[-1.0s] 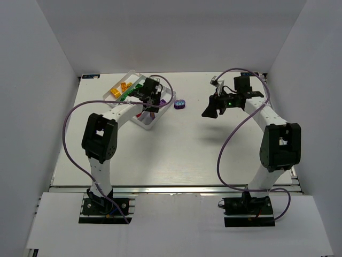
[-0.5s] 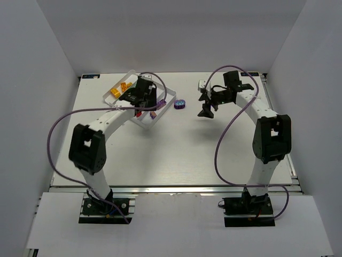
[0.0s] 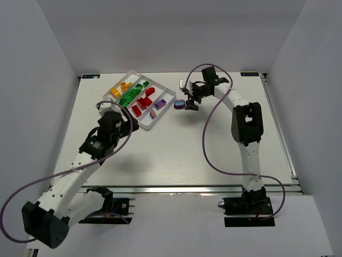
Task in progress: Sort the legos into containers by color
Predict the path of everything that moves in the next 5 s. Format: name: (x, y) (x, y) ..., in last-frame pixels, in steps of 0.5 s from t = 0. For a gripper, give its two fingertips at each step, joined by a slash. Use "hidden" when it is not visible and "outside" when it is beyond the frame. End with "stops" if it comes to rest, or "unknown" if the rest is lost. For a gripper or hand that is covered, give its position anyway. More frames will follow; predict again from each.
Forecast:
rounded purple lego with blue pattern: (180, 104) (180, 104) (179, 104) (178, 103) (171, 103) (164, 102) (158, 102) (157, 106) stops
robot's left gripper: (121, 126)/(136, 120) (116, 135)/(129, 125) (117, 136)/(130, 126) (117, 136)/(130, 127) (117, 136)/(130, 126) (115, 136)/(129, 126) (112, 136)/(125, 126) (111, 137)/(124, 126) (112, 131)/(126, 120) (121, 115)/(137, 107) (124, 112)/(140, 107)
robot's right gripper: (185, 109)/(185, 95) (182, 108)/(183, 95) (180, 108)/(182, 95) (179, 107)/(179, 100) (181, 113)/(181, 106) (170, 107)/(170, 99) (160, 106)/(159, 98) (158, 110)/(158, 97) (170, 100)/(173, 84) (198, 95)/(210, 84) (214, 106)/(231, 99)

